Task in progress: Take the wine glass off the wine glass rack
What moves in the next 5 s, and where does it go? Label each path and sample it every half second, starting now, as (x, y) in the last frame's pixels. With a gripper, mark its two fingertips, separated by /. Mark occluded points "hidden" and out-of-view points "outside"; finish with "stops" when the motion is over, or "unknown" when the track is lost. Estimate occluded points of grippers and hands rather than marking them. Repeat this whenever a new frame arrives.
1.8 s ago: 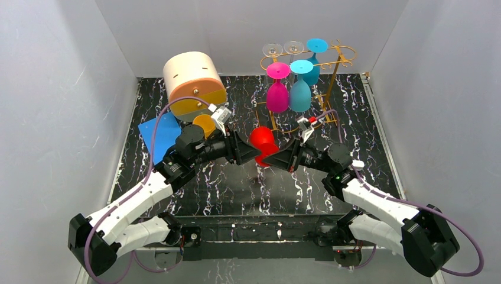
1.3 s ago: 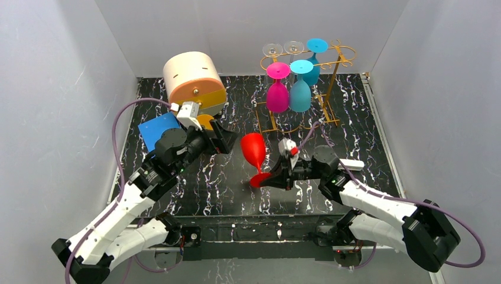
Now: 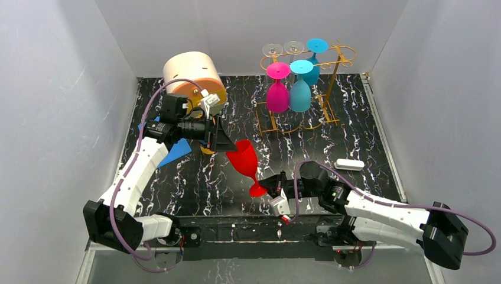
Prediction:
red wine glass: (244, 166) (243, 167) (243, 167) (241, 166) (239, 168) (236, 161) (234, 152) (242, 141) (242, 134) (236, 130) (232, 125)
robot's left gripper: (230, 145)/(238, 148) (237, 157)/(239, 159) (236, 155)/(239, 161) (234, 154)/(235, 154) (234, 153)/(234, 153) (226, 146)/(227, 147) (226, 140)/(227, 140) (233, 130)/(234, 130) (227, 122)/(228, 123) (221, 119)/(222, 119) (220, 115)/(221, 115)
robot's right gripper: (257, 184)/(257, 184) (257, 182)/(257, 182) (257, 182)/(257, 182) (255, 182)/(255, 182) (256, 183)/(255, 179) (258, 186)/(254, 176) (264, 176)/(266, 164) (277, 151)/(299, 142) (287, 151)/(309, 152) (292, 152)/(313, 158) (299, 148)/(319, 157)

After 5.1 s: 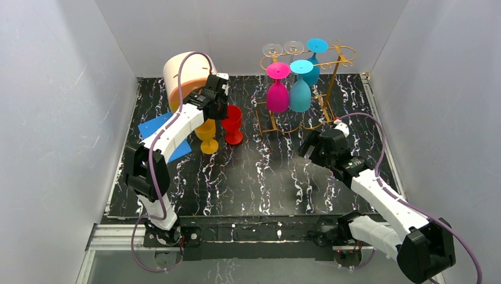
robot's left gripper: (220, 116)/(221, 116) (217, 116)/(220, 116) (215, 113)/(225, 114) (204, 101)/(221, 102) (190, 109)/(215, 108) (187, 112)/(212, 110) stops
robot's right gripper: (300, 149)/(319, 157) (302, 141)/(322, 149) (303, 124)/(324, 132) (315, 105)/(335, 113) (304, 75)/(318, 82) (312, 63)/(319, 69) (308, 66)/(314, 71) (308, 63)/(312, 67) stops

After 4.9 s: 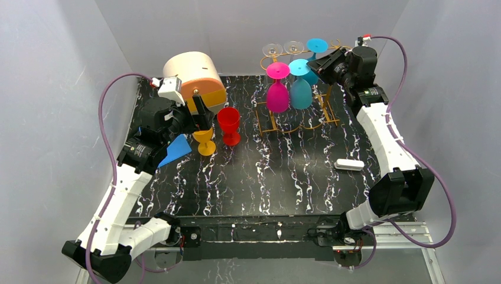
light blue wine glass: (301, 85) (303, 84) (305, 83) (305, 83) (306, 87) (297, 117) (277, 141) (271, 149) (269, 150) (267, 149) (264, 149)
robot's left gripper: (188, 115)/(213, 113) (189, 116)/(213, 113) (189, 116)/(213, 114) (189, 117)/(213, 115) (188, 118)/(213, 116) (207, 122)/(226, 125) (246, 142)/(257, 150) (258, 146)/(264, 150) (268, 151)/(268, 151) (265, 154)/(266, 155) (263, 153)/(263, 154)
robot's right gripper: (309, 63)/(310, 65) (309, 63)/(309, 63) (310, 62)/(310, 62) (311, 63)/(312, 63) (312, 68)/(312, 68) (300, 106)/(300, 106) (275, 136)/(275, 135) (273, 140)/(273, 140) (273, 142)/(273, 142) (275, 152)/(277, 146) (273, 167)/(273, 160)

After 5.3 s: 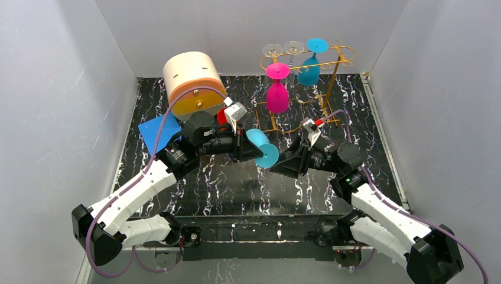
light blue wine glass: (262, 148) (262, 148) (262, 146) (262, 148) (260, 156) (255, 164) (250, 164) (248, 161) (247, 160) stops
robot's left gripper: (263, 153)/(264, 154) (264, 153)/(264, 153) (264, 152)/(264, 153) (245, 141)/(262, 150) (219, 134)/(243, 137) (215, 128)/(237, 127) (223, 138)/(240, 140) (228, 143)/(241, 146) (234, 148)/(239, 149) (233, 149)/(234, 149) (232, 149)/(233, 149)
robot's right gripper: (270, 167)/(269, 161) (266, 160)/(266, 158) (266, 158)/(266, 158) (265, 164)/(265, 164) (270, 182)/(270, 182) (267, 188)/(267, 188) (263, 183)/(263, 183) (261, 180)/(261, 180) stops

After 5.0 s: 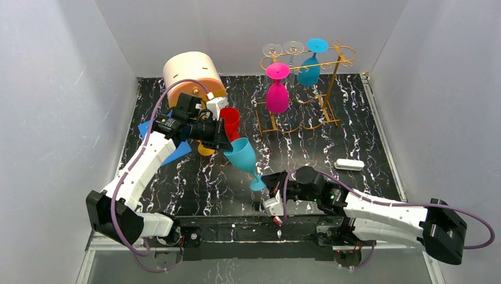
light blue wine glass: (243, 162) (242, 162) (242, 162) (243, 162) (243, 159) (238, 153) (229, 155) (221, 156) (212, 155) (210, 151) (211, 147)
robot's left gripper: (232, 149)/(233, 149) (232, 148)/(232, 148) (232, 148)/(233, 148) (232, 147)/(232, 147) (231, 143)/(232, 144) (226, 139)/(227, 139) (214, 144)/(215, 144) (203, 145)/(204, 146) (196, 145)/(198, 145) (196, 140)/(197, 140) (198, 135)/(199, 135)
robot's right gripper: (261, 179)/(261, 178) (259, 182)/(258, 179) (259, 183)/(257, 177) (259, 184)/(257, 174) (259, 185)/(258, 173) (262, 188)/(260, 176) (266, 184)/(269, 169) (272, 169)/(290, 153) (289, 155)/(311, 151) (292, 155)/(313, 154) (293, 153)/(314, 153)

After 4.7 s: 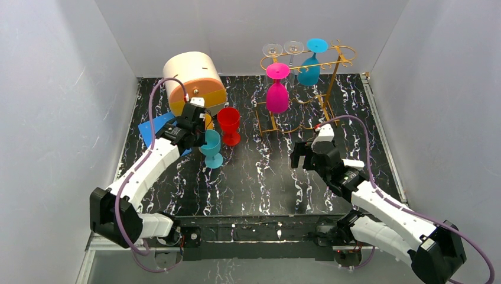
robot's left gripper: (197, 139)/(198, 139) (198, 135)/(199, 135) (198, 141)/(199, 141) (198, 141)/(199, 141) (194, 140)/(200, 140) (187, 138)/(206, 139) (183, 135)/(209, 135) (188, 136)/(212, 136) (183, 134)/(208, 135) (178, 134)/(204, 134) (173, 134)/(200, 134)
robot's right gripper: (292, 154)/(313, 154) (293, 153)/(314, 153) (292, 152)/(314, 152) (292, 152)/(313, 152) (290, 145)/(312, 145) (282, 136)/(302, 137) (277, 94)/(292, 103) (280, 71)/(290, 80) (280, 66)/(290, 74) (282, 64)/(290, 71) (285, 66)/(288, 69)

